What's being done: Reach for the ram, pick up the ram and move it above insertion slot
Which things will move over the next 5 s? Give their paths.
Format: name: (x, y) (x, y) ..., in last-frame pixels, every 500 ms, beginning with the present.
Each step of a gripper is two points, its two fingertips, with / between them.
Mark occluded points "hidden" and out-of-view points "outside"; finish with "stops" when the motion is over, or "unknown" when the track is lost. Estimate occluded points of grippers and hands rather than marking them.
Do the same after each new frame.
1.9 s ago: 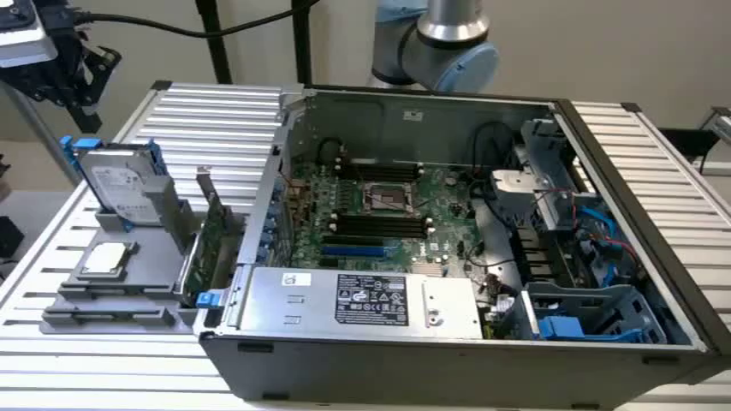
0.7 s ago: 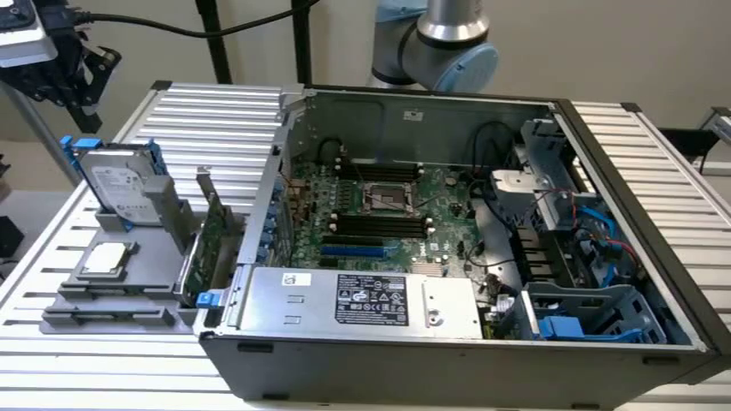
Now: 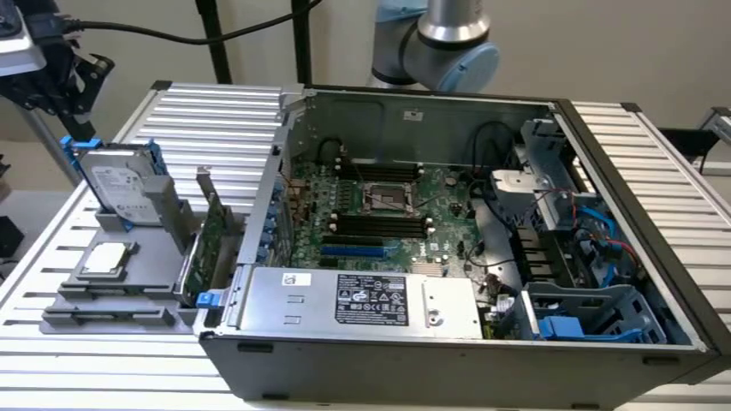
black two-finger gripper: (91, 136)/(81, 140) (81, 149)/(70, 155) (71, 163)/(59, 169) (61, 180)/(50, 187) (58, 194)/(47, 201) (61, 204)/(49, 211) stops

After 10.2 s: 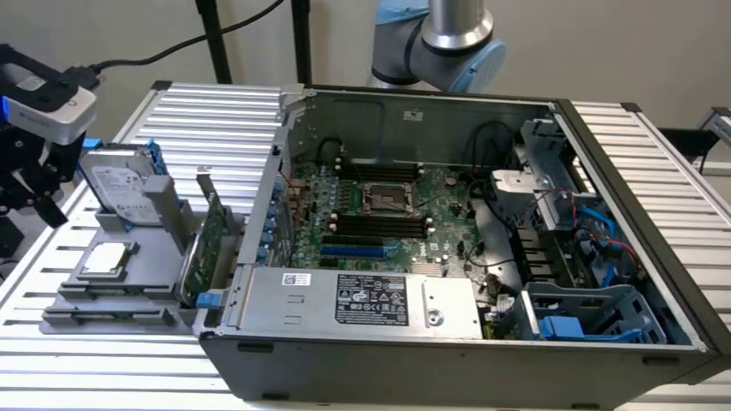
black two-finger gripper: (65, 219)/(55, 226) (66, 220)/(55, 227) (67, 221)/(56, 229) (68, 222)/(57, 230) (69, 224)/(57, 233) (69, 227)/(57, 237) (69, 230)/(57, 240) (69, 233)/(57, 244) (71, 236)/(59, 251) (74, 238)/(60, 257) (76, 241)/(61, 263)

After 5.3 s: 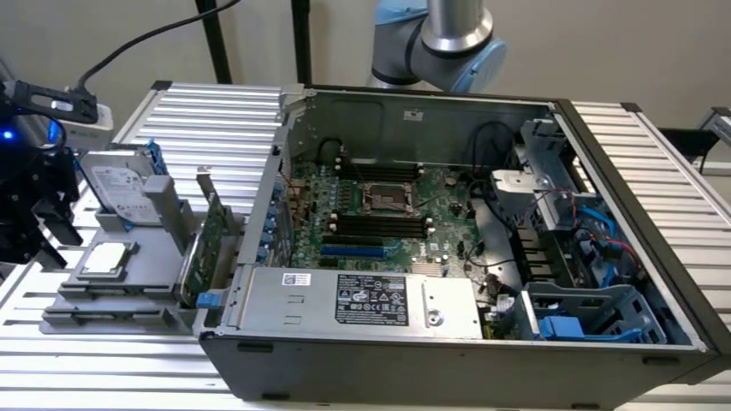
black two-finger gripper: (78, 242)/(62, 267) (82, 248)/(66, 272) (86, 253)/(70, 277) (89, 259)/(74, 283) (92, 266)/(78, 289) (95, 272)/(83, 295) (99, 277)/(88, 299) (104, 282)/(92, 304) (108, 287)/(96, 309) (111, 290)/(100, 314) (114, 295)/(104, 319)

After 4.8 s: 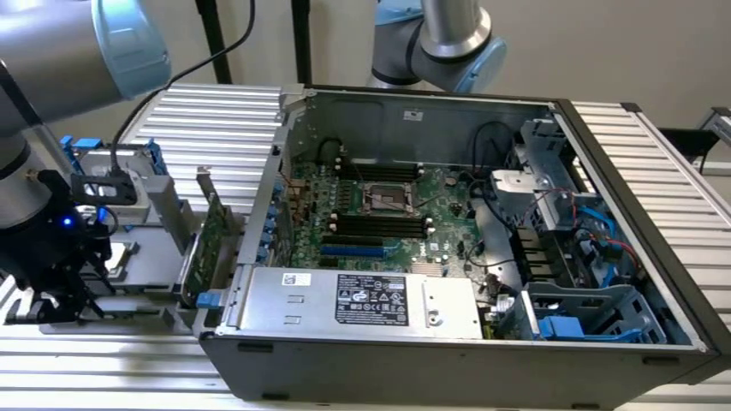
black two-finger gripper: (113, 292)/(102, 316) (116, 297)/(106, 320) (119, 299)/(109, 322) (121, 301)/(112, 324) (122, 303)/(113, 323) (121, 305)/(114, 322) (120, 309)/(115, 319) stops

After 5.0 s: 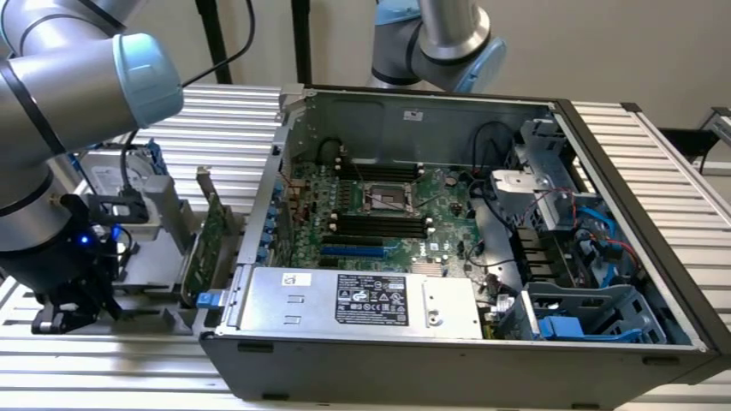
green RAM stick: (107, 314) (107, 313) (107, 311) (105, 310) (104, 308) (100, 304) (94, 298) (88, 291) (86, 282) (89, 270) (93, 258)
black two-finger gripper: (120, 311)/(117, 316) (121, 310)/(117, 316) (121, 309)/(117, 315) (119, 307)/(116, 313) (118, 306)/(115, 311) (115, 302)/(112, 308) (109, 295)/(105, 300) (103, 287)/(99, 293) (100, 278)/(96, 284) (103, 267)/(99, 272) (106, 255)/(102, 261)

